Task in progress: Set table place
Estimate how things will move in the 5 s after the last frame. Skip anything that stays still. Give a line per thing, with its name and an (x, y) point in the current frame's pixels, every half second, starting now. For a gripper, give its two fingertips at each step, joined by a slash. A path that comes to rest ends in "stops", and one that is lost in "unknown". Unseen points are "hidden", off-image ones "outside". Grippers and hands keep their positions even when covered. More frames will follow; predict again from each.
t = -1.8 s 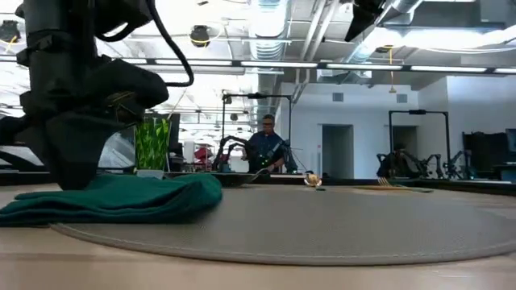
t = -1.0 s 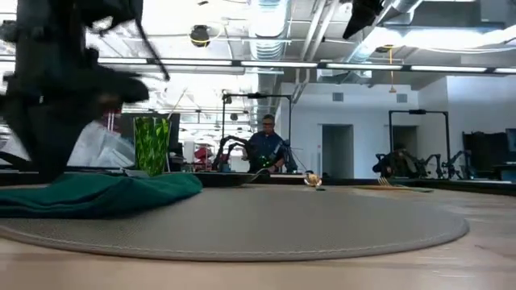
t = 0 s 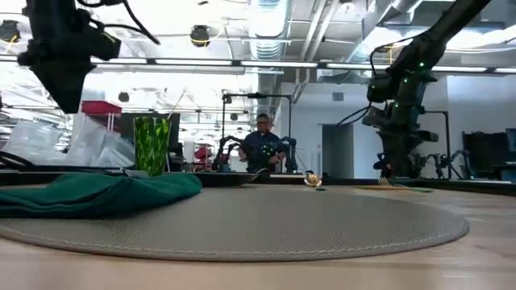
gold fork with green handle: (405, 186) (405, 186) (404, 184) (390, 162) (316, 118) (176, 80) (107, 76) (108, 102) (116, 118) (124, 123) (121, 164)
left gripper: (69, 114)/(75, 113) (74, 121)/(80, 120) (77, 124)/(83, 124) (80, 125)/(86, 124) (83, 124)/(90, 123) (84, 123)/(90, 122) (84, 122)/(90, 122) (85, 122)/(92, 121) stops
right gripper: (392, 180)/(402, 179) (392, 184)/(406, 185) (394, 184)/(404, 185) (382, 162)/(387, 164) (305, 119)/(309, 122) (166, 85)/(168, 91) (117, 87)/(119, 92) (126, 113)/(127, 119) (132, 124)/(133, 132) (134, 124)/(136, 134) (132, 121)/(139, 139)

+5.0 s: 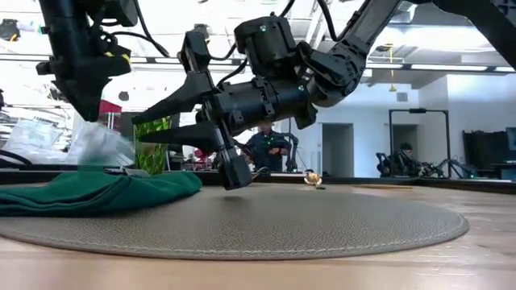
gold fork with green handle: (121, 164) (129, 189) stops
left gripper: (89, 122)/(95, 121) (94, 122)/(101, 122) (111, 132)/(124, 128) (129, 141)/(146, 134) (142, 155)/(162, 148) (155, 170)/(175, 162) (162, 174)/(181, 164) (167, 175)/(183, 162) (167, 176)/(182, 164) (171, 173)/(177, 168) (171, 173)/(177, 168)
right gripper: (132, 121)/(139, 139) (143, 94)/(145, 112) (191, 96)/(200, 132) (239, 98)/(254, 152) (257, 107)/(272, 166) (256, 112)/(267, 170) (257, 112)/(263, 170) (248, 139)/(253, 176) (248, 143)/(255, 179) (254, 148)/(258, 178) (252, 155)/(258, 177)

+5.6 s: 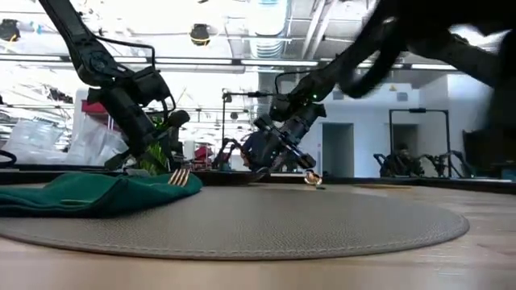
left gripper: (170, 173)/(177, 168) (171, 173)/(177, 168) (171, 173)/(177, 168) (164, 169)/(170, 164) (156, 163)/(161, 159) (148, 157)/(153, 153) (146, 155)/(151, 152) (150, 152)/(155, 149) (167, 143)/(171, 139) (184, 147)/(188, 146) (210, 164)/(214, 163)
right gripper: (251, 164)/(258, 175) (274, 155)/(280, 161) (269, 159)/(276, 166) (272, 162)/(278, 168) (276, 164)/(282, 170) (280, 166)/(285, 172) (273, 166)/(279, 171) (264, 166)/(270, 170) (260, 162)/(266, 164) (293, 128)/(297, 128) (305, 101)/(308, 101)

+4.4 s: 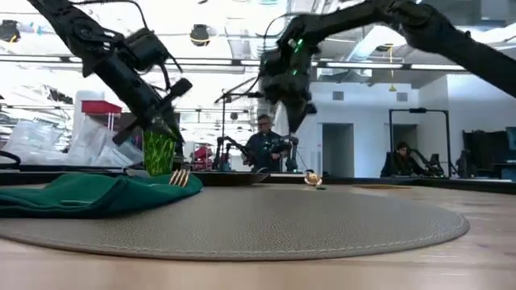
green plate with white flowers: (223, 178) (223, 178) (224, 178) (229, 180) (239, 180) stops
left gripper: (178, 144)/(183, 143) (205, 160)/(209, 159) (221, 173)/(225, 172) (223, 177)/(228, 177) (260, 172)/(265, 172) (210, 123)/(214, 122) (205, 136)/(214, 131) (199, 148)/(214, 140) (194, 160)/(214, 149) (167, 169)/(188, 162) (181, 173)/(203, 165)
right gripper: (290, 133)/(294, 133) (302, 106)/(306, 106) (311, 90)/(314, 90) (314, 88)/(317, 88) (304, 97)/(308, 97) (310, 143)/(317, 150) (298, 151)/(305, 159) (286, 160)/(294, 169) (273, 169)/(282, 178) (268, 162)/(278, 177) (267, 161)/(278, 176)

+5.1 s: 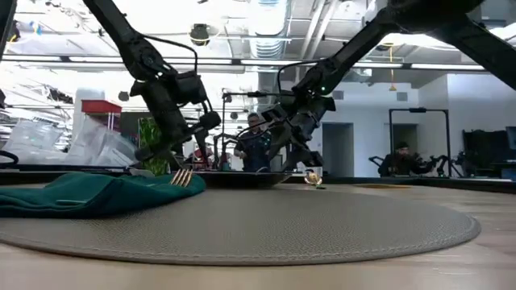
green plate with white flowers: (240, 180) (244, 180) (244, 180) (236, 177) (231, 176) (234, 175) (241, 170) (249, 162) (256, 150) (267, 137) (269, 151)
left gripper: (186, 174)/(208, 165) (191, 174)/(213, 164) (193, 173)/(215, 162) (201, 171)/(217, 163) (198, 170)/(209, 165) (182, 172)/(194, 167) (191, 167)/(201, 165) (196, 156)/(206, 157) (190, 140)/(199, 141) (186, 131)/(198, 128) (181, 139)/(193, 138)
right gripper: (267, 161)/(278, 176) (287, 164)/(298, 172) (285, 168)/(293, 179) (279, 167)/(284, 175) (276, 167)/(279, 173) (279, 166)/(282, 173) (285, 164)/(288, 171) (292, 160)/(295, 166) (314, 149)/(319, 146) (332, 130)/(337, 128) (341, 141)/(345, 138)

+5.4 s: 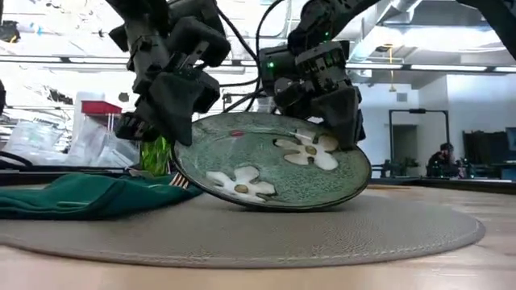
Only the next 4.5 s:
round gray placemat: (234, 229) (206, 219) (198, 221) (195, 218) (187, 214) (182, 213) (178, 212) (174, 212) (167, 213) (159, 213)
green cloth napkin: (89, 197) (86, 194) (78, 194) (76, 193) (77, 192) (74, 192) (71, 192) (68, 192) (60, 192) (52, 193)
gold fork with green handle: (128, 191) (124, 188) (115, 188) (113, 187) (114, 186) (110, 186) (106, 186) (102, 185) (92, 186) (82, 187)
green plate with white flowers: (271, 162) (272, 154) (267, 158) (266, 161) (263, 161) (258, 168) (254, 176) (249, 183) (241, 184) (231, 184)
left gripper: (177, 146)/(189, 146) (188, 139)/(197, 137) (186, 140)/(194, 138) (190, 143)/(197, 142) (191, 142)/(198, 140) (171, 144)/(177, 142) (149, 146)/(156, 146) (128, 148)/(134, 149) (55, 146)/(62, 147) (41, 171)/(48, 171)
right gripper: (347, 150)/(352, 146) (353, 145)/(358, 143) (352, 150)/(356, 148) (351, 155)/(356, 153) (343, 161)/(351, 163) (337, 166)/(344, 170) (331, 172)/(336, 178) (325, 177)/(329, 185) (318, 176)/(321, 185) (304, 167)/(308, 166)

